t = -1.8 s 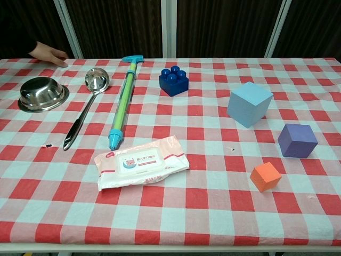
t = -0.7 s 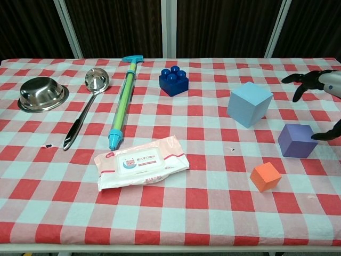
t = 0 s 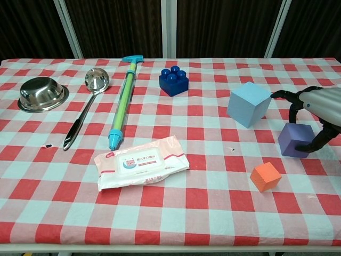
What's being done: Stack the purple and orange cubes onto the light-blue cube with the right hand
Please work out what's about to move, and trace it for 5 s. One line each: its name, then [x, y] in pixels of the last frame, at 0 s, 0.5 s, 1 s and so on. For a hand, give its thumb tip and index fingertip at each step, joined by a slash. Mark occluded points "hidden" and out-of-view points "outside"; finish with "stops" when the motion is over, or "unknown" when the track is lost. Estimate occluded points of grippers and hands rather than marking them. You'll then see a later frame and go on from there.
purple cube: [297, 140] [302, 105] [292, 79] [274, 74] [265, 77] [259, 81] [256, 82] stops
right robot hand: [295, 148]/[270, 96] [300, 114]/[271, 56] [292, 87]/[253, 37] [276, 82]/[233, 39] [267, 84]/[224, 45] [262, 87]/[218, 51] [259, 87]/[215, 52] [259, 86]/[215, 50] [261, 88]/[216, 53] [258, 89]/[214, 53] [262, 83]/[211, 47]

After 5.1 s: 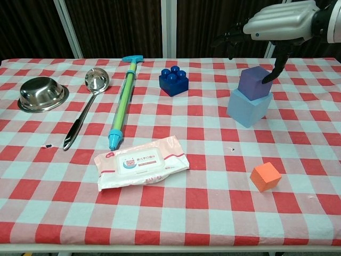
orange cube: [265, 177] [265, 177] [265, 177] [265, 177] [265, 177] [266, 170] [260, 95] [263, 54] [270, 51] [267, 59] [265, 61]
right robot hand: [262, 82]/[211, 45] [267, 99]/[208, 44] [292, 166]/[239, 113] [285, 181]/[233, 130] [276, 184]/[226, 136] [270, 178]/[223, 130] [263, 101]/[219, 40] [266, 57]/[228, 4] [272, 53]/[237, 6] [269, 60]/[235, 18] [267, 63]/[233, 22]

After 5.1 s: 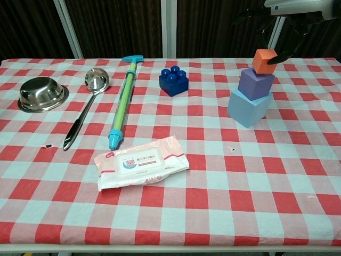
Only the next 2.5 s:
right robot hand: [267, 63]/[233, 22] [269, 62]/[233, 23] [265, 64]/[229, 25] [263, 65]/[227, 27] [263, 66]/[227, 29] [269, 68]/[229, 25]

